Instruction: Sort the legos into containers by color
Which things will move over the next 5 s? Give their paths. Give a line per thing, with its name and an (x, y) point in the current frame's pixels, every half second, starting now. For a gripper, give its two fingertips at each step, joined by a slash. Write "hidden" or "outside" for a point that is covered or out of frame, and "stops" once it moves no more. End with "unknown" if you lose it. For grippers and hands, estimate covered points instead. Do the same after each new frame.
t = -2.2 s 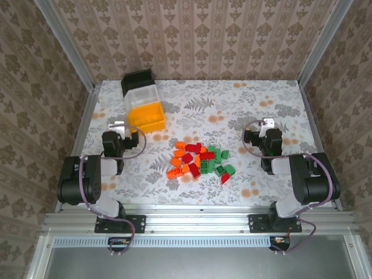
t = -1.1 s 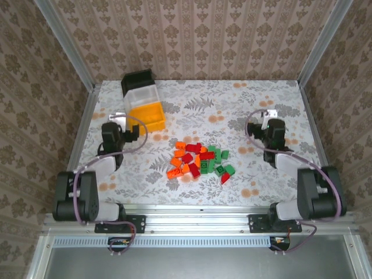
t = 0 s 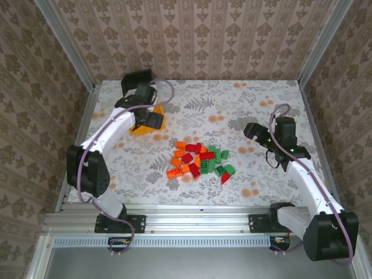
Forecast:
black bin: (138, 83) (138, 83) (138, 83) (138, 83) (137, 85) (128, 92) (121, 101) (138, 113) (154, 115) (162, 115) (162, 115)
white bin: (142, 99) (142, 99) (142, 99) (142, 99) (142, 102) (140, 104) (142, 107) (162, 114) (179, 115) (187, 114) (187, 114)
yellow bin: (146, 117) (146, 117) (146, 117) (146, 117) (146, 121) (153, 118) (164, 115) (187, 116) (205, 115) (213, 114) (213, 114)
robot's left gripper: (139, 118)/(156, 123) (147, 124)/(161, 133) (150, 124)/(161, 130) (151, 118)/(162, 125) (148, 126)/(158, 132) (164, 122)/(167, 124) (177, 110)/(179, 110) (201, 112)/(203, 112) (217, 108)/(222, 106) (217, 107)/(229, 103) (163, 107)/(177, 101)
robot's right gripper: (247, 128)/(263, 136) (246, 129)/(261, 137) (246, 130)/(260, 137) (244, 132)/(258, 138) (243, 132)/(257, 139) (242, 133)/(256, 139) (242, 133)/(256, 139) (243, 134)/(257, 140) (243, 134)/(257, 140) (237, 139)/(251, 144) (227, 154)/(237, 156)

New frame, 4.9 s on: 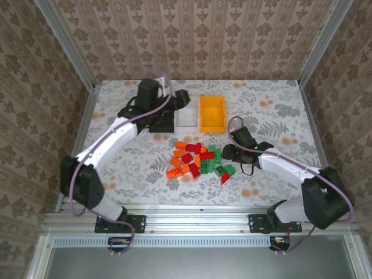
green square lego: (220, 170) (220, 170) hidden hidden hidden hidden hidden hidden (209, 118) stops
robot's left gripper: (174, 102)/(188, 97) (157, 116)/(170, 110) (164, 117)/(177, 112) (165, 119)/(178, 114) (164, 118)/(177, 113) (164, 118)/(177, 113) (167, 118)/(178, 113) (172, 123)/(183, 117) (170, 125)/(182, 119) (170, 150)/(184, 150) (173, 143)/(188, 145)
robot's right gripper: (227, 153)/(237, 155) (227, 167)/(240, 167) (219, 170)/(231, 167) (215, 173)/(224, 168) (214, 172)/(221, 168) (215, 170)/(220, 168) (215, 127)/(221, 125) (206, 111)/(212, 110) (204, 111)/(213, 110) (212, 132)/(223, 130) (218, 141)/(230, 139)

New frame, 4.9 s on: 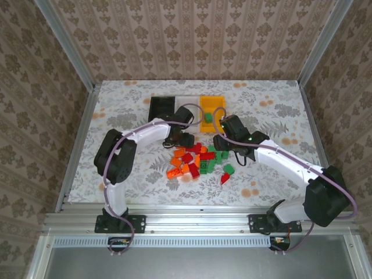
orange square lego: (181, 145) hidden (180, 145) (172, 132) (163, 115) (162, 111) (167, 118) stops
robot's left gripper: (174, 144)/(189, 145) (173, 145)/(185, 147) (173, 144)/(184, 145) (174, 144)/(183, 145) (171, 125)/(181, 126) (157, 108)/(166, 108) (157, 111)/(171, 110) (159, 133)/(173, 132) (151, 157)/(165, 154) stops
robot's right gripper: (218, 141)/(229, 139) (220, 141)/(231, 139) (220, 140)/(231, 139) (220, 140)/(231, 138) (220, 141)/(231, 140) (220, 142)/(231, 141) (207, 148)/(218, 145) (201, 156)/(213, 153) (197, 168)/(208, 166) (200, 166)/(206, 164) (204, 160)/(210, 159)

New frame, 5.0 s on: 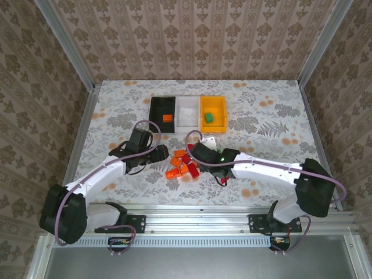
red lego: (193, 170) (193, 170) (193, 170) (193, 170) hidden hidden hidden hidden hidden hidden (193, 122)
robot's left gripper: (151, 156)/(165, 153) (153, 155)/(167, 151) (163, 158)/(177, 157) (187, 156)/(200, 159) (193, 176)/(207, 176) (191, 177)/(202, 174) (190, 175)/(198, 172) (191, 177)/(197, 175) (187, 144)/(194, 142) (190, 117)/(195, 116) (185, 119)/(196, 119)
robot's right gripper: (204, 159)/(210, 158) (214, 117)/(220, 116) (204, 113)/(214, 111) (217, 114)/(229, 113) (238, 145)/(250, 146) (239, 145)/(252, 145) (238, 147)/(251, 148) (238, 146)/(251, 147) (237, 146)/(249, 146) (234, 146)/(246, 147) (233, 147)/(245, 148)

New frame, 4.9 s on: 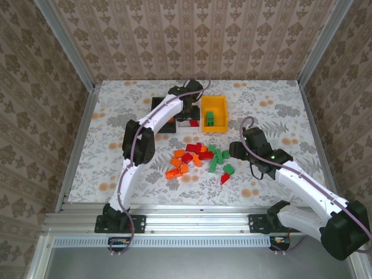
green square lego: (229, 169) (229, 169) hidden hidden hidden hidden hidden (216, 109) stops
robot's left gripper: (184, 119)/(195, 119) (176, 125)/(191, 124) (164, 154)/(182, 151) (168, 151)/(185, 147) (167, 150)/(184, 146) (157, 160)/(175, 153) (155, 160)/(172, 153) (161, 169)/(179, 169) (165, 178)/(179, 185) (163, 170)/(177, 175) (170, 168)/(182, 173)
robot's right gripper: (233, 147)/(245, 148) (227, 158)/(240, 158) (224, 168)/(236, 166) (231, 168)/(237, 167) (224, 140)/(230, 139) (210, 114)/(215, 113) (207, 110)/(218, 108) (216, 116)/(229, 115) (224, 143)/(236, 144) (228, 149)/(240, 150) (228, 149)/(241, 149)

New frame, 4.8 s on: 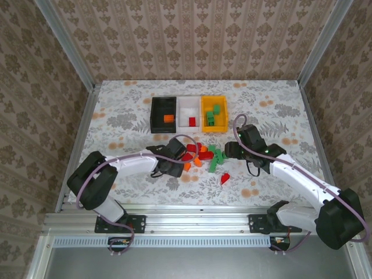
robot's left gripper: (165, 166)/(178, 170) (175, 175)/(187, 181) (177, 168)/(190, 173) (174, 173)/(186, 176) (173, 168)/(182, 170) (172, 168)/(178, 170) (159, 127)/(166, 128) (166, 113)/(171, 113) (160, 114)/(172, 114) (162, 145)/(182, 148) (162, 158)/(177, 162)

